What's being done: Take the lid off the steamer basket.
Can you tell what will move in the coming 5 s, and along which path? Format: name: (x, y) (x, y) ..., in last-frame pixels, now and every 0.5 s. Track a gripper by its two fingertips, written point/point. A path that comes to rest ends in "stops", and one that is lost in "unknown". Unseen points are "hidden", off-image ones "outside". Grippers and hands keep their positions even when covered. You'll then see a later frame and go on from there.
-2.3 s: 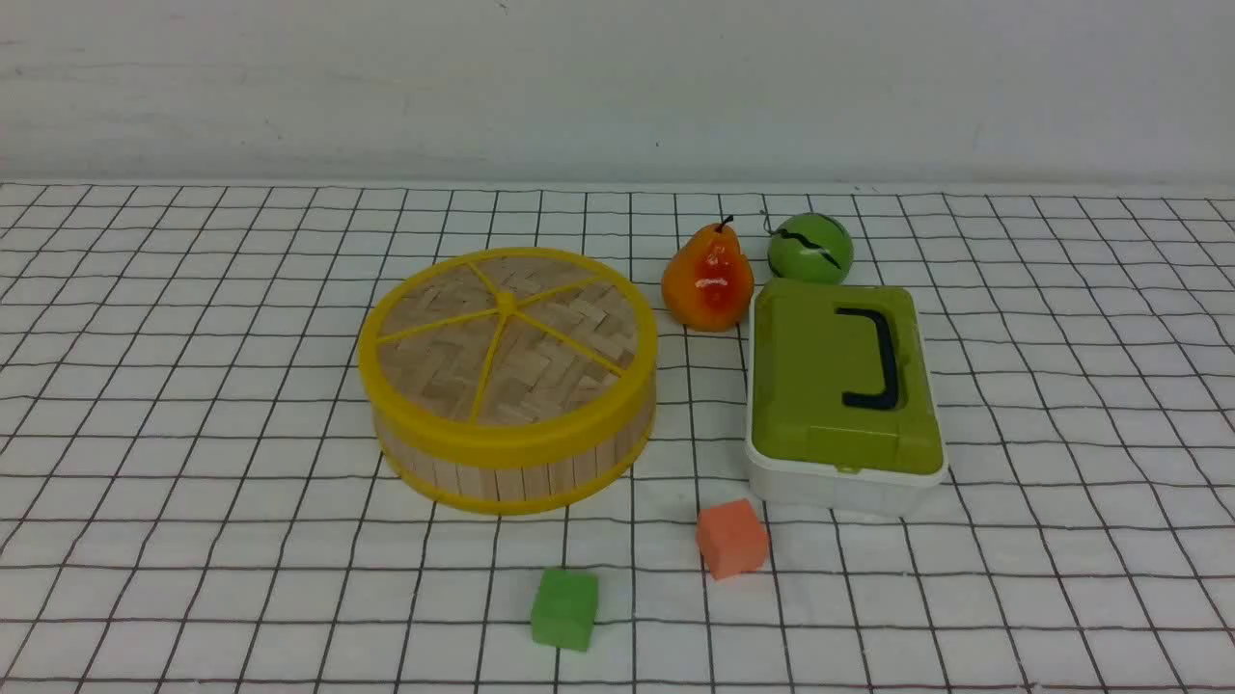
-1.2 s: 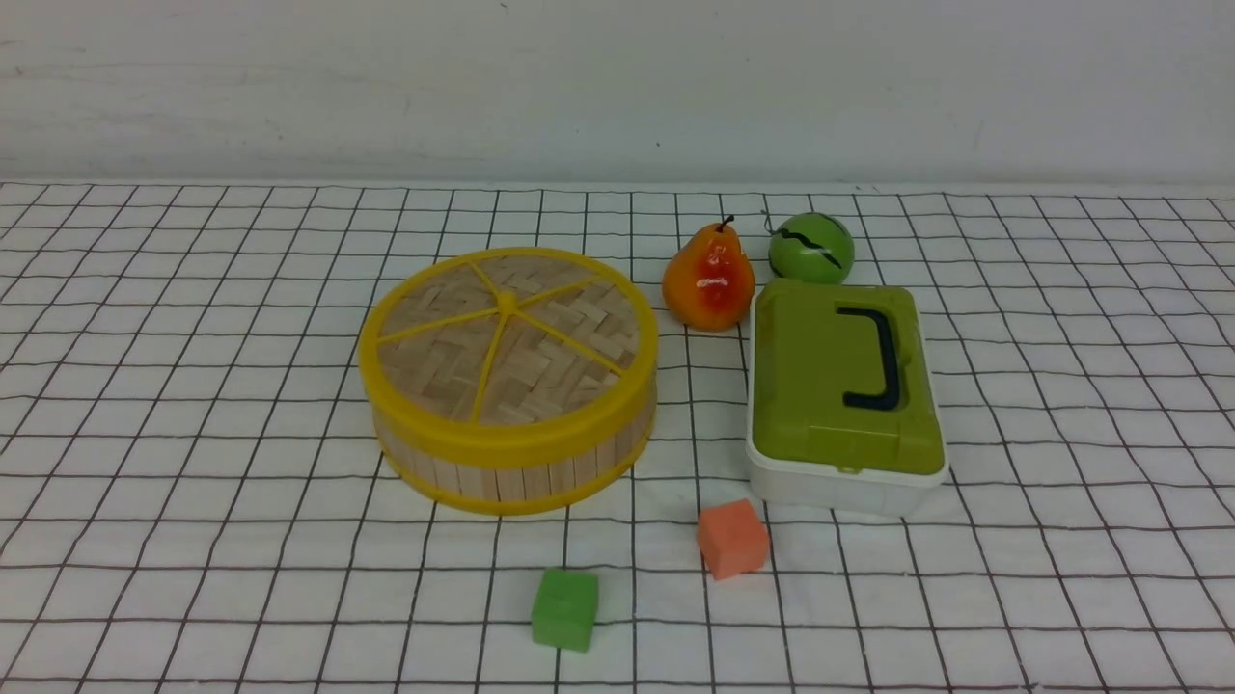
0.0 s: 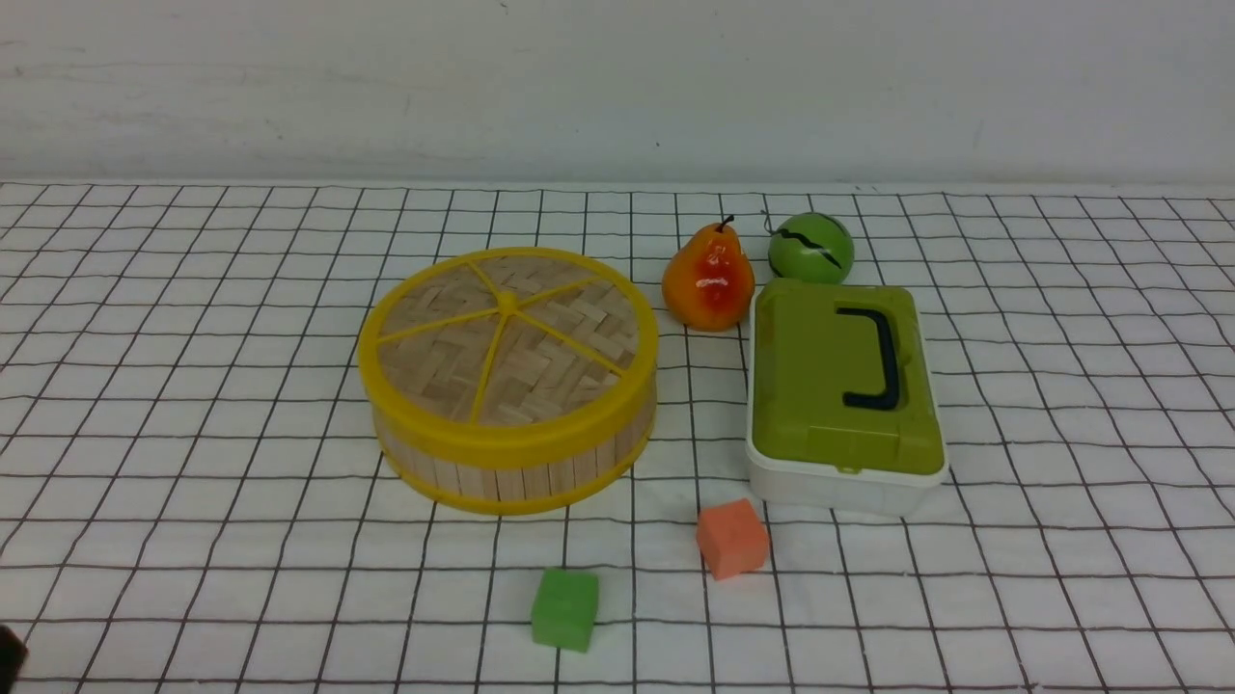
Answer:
yellow-rimmed woven steamer lid: (507, 347) (507, 347) (507, 347) (507, 347) (507, 347) (507, 347) (509, 294) (324, 210) (112, 271) (191, 425) (205, 440)
robot's left gripper: outside/(14, 665) outside outside (414, 262)/(414, 262) (497, 227)/(517, 229) (490, 277)/(539, 280) (505, 294)/(521, 295) (349, 28)/(371, 29) (85, 291)/(106, 286) (167, 373)/(193, 366) (57, 159)/(69, 155)

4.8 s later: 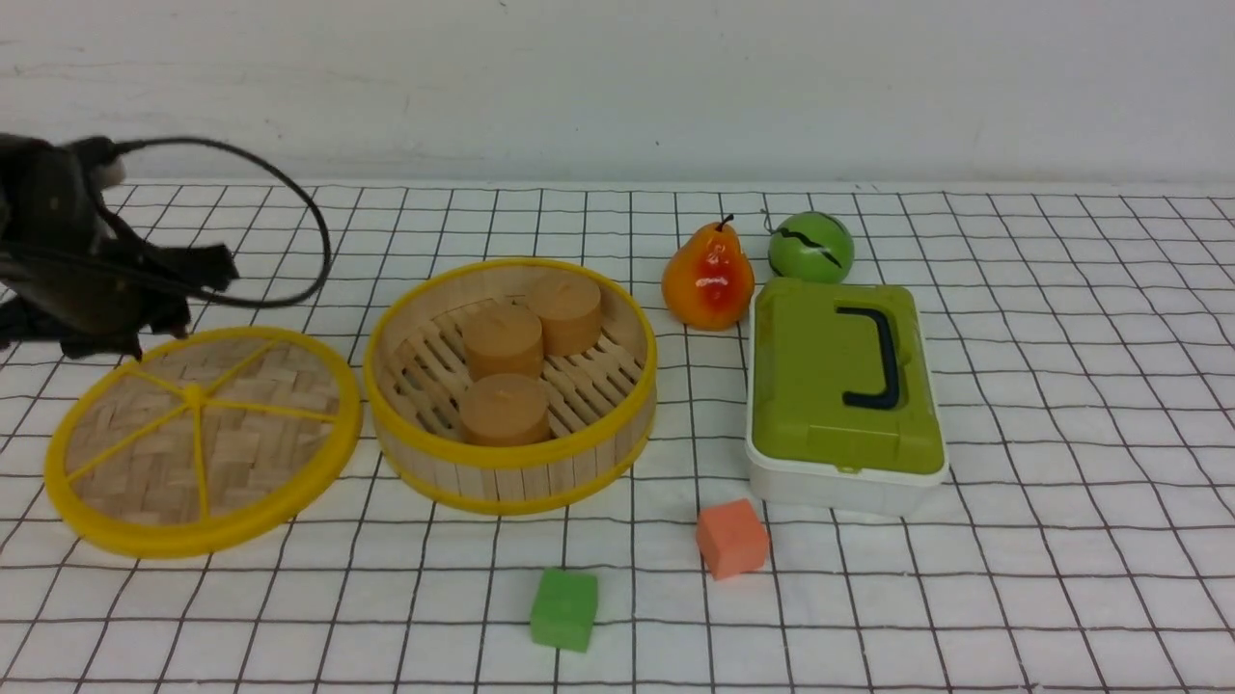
robot's left gripper: (140, 345)/(185, 332) outside outside outside outside outside stops

